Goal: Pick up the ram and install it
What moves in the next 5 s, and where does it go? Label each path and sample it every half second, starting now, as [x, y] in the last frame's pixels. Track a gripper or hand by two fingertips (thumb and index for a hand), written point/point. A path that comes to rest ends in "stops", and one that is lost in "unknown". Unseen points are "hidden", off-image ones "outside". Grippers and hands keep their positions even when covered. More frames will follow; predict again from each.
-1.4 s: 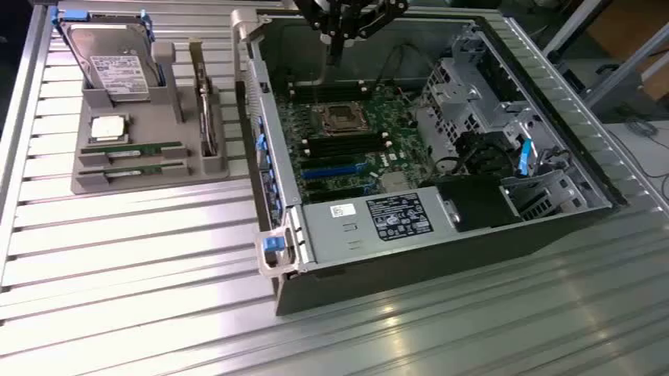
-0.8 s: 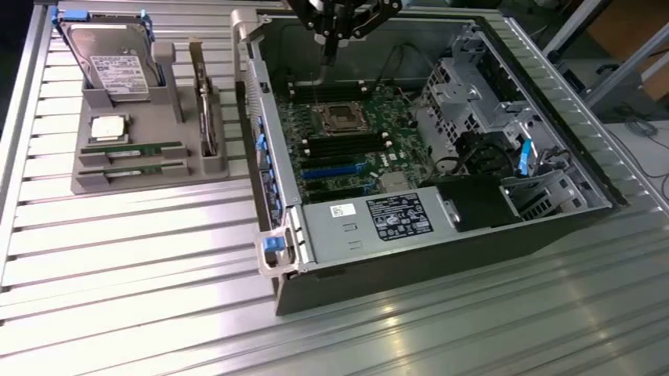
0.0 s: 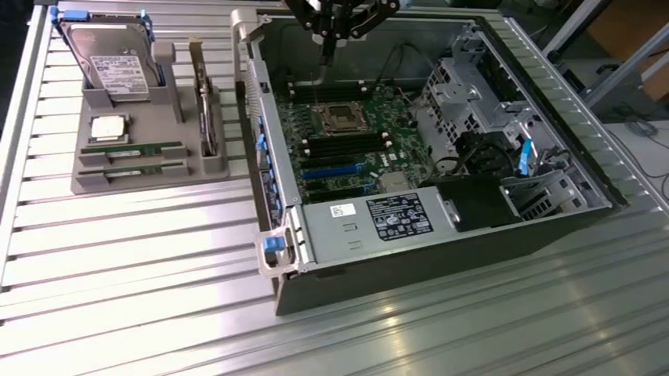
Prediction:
black robot gripper: [322, 65]/[328, 65] [319, 65]/[325, 65] [316, 65]/[323, 65] [314, 65]/[320, 65] [311, 65]/[318, 65] [310, 65]/[316, 65] [307, 65]/[313, 65] [302, 65]/[308, 65] [296, 65]/[302, 65] [290, 65]/[296, 65] [283, 66]/[290, 66]

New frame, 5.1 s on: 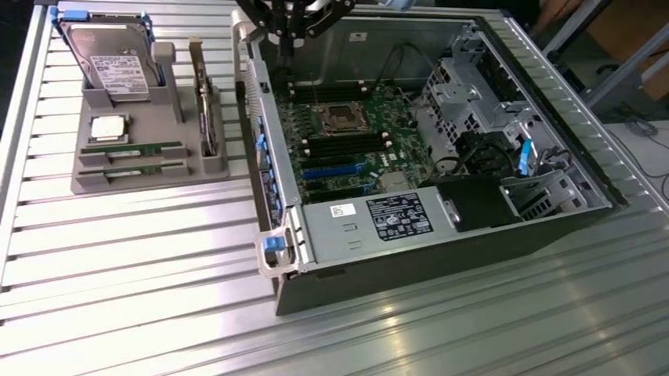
black robot gripper: [282, 66]/[289, 66] [276, 66]/[282, 66] [270, 66]/[276, 66] [264, 66]/[270, 66] [256, 66]/[262, 66] [247, 67]/[253, 67] [240, 67]/[246, 67] [237, 67]/[243, 67] [232, 67]/[238, 67] [226, 67]/[233, 67] [218, 68]/[225, 68]

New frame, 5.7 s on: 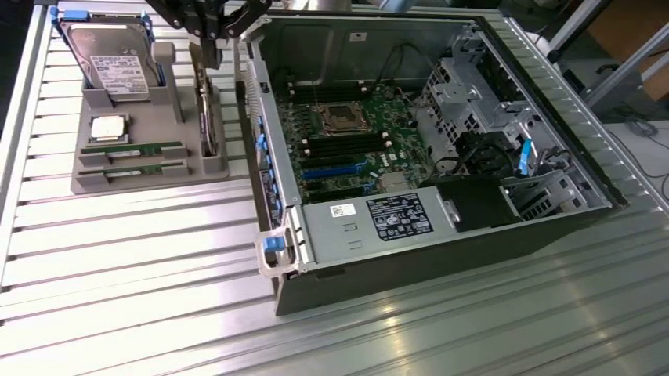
black robot gripper: [208, 68]/[214, 68] [201, 68]/[207, 68] [194, 68]/[201, 68] [189, 68]/[195, 68] [184, 68]/[191, 68] [179, 69]/[185, 69] [167, 69]/[174, 69] [162, 69]/[169, 69] stops

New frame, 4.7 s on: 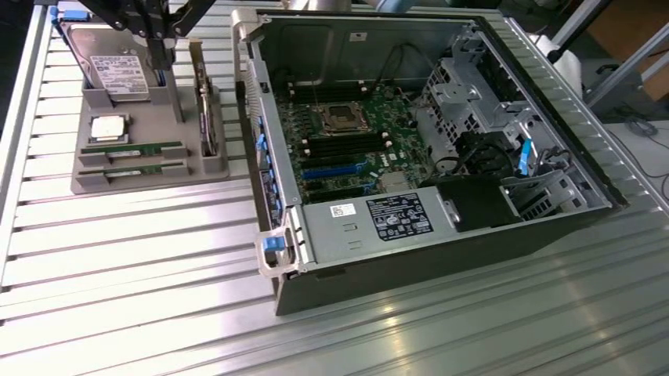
black robot gripper: [160, 69]/[166, 69] [160, 69]/[166, 69] [146, 70]/[153, 70] [134, 70]/[140, 70] [122, 70]/[129, 70] stops

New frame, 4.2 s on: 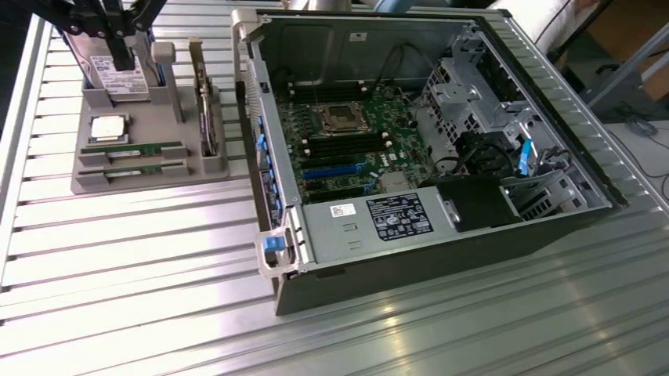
bystander's hand: outside outside outside outside outside [572, 84]/[570, 89] [567, 72]/[566, 77] [568, 59]/[566, 65] [578, 50]/[576, 56] outside outside

